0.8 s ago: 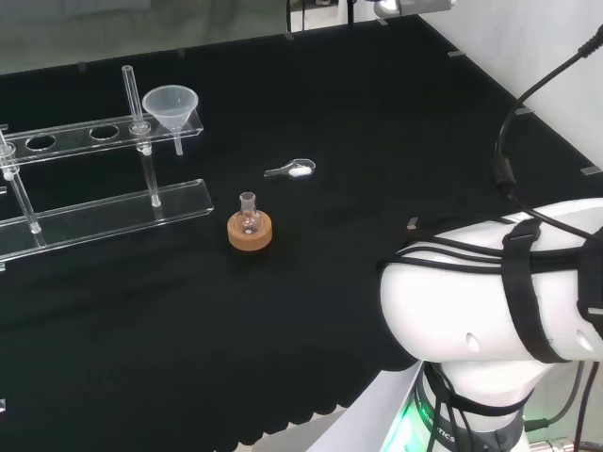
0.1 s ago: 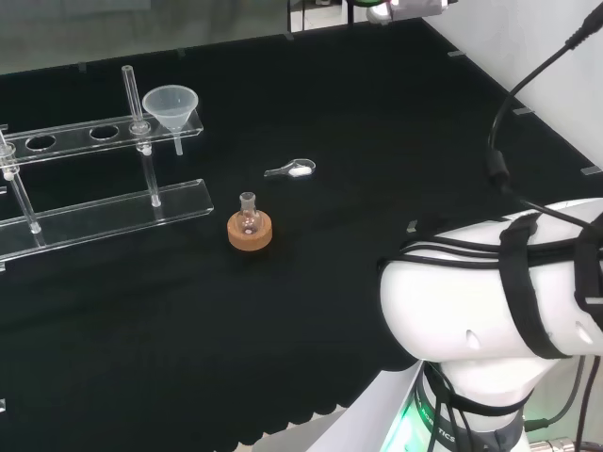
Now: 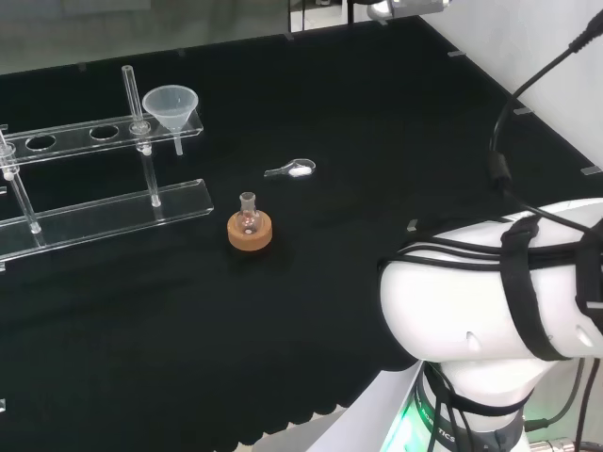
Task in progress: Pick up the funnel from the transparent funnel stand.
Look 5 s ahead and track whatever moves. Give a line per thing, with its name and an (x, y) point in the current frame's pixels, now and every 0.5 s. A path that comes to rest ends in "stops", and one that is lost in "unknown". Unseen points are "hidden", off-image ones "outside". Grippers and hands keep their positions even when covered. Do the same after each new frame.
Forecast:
robot's hand: outside outside outside outside (185, 14) (157, 41) (151, 64) (147, 87) (150, 98) (152, 100) (144, 103)

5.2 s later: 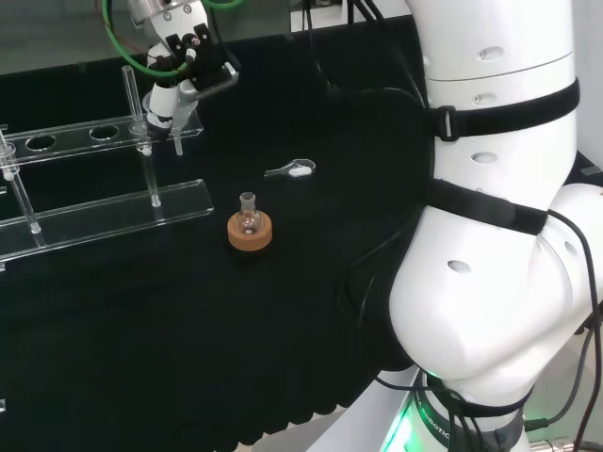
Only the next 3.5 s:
translucent plastic funnel: (171, 110) (172, 111) (172, 115) (172, 115) (172, 115) (172, 112) (171, 95) (168, 79)
robot's hand: (145, 104) (144, 104) (157, 110) (161, 107) (159, 107) (162, 110) (154, 94) (158, 63)

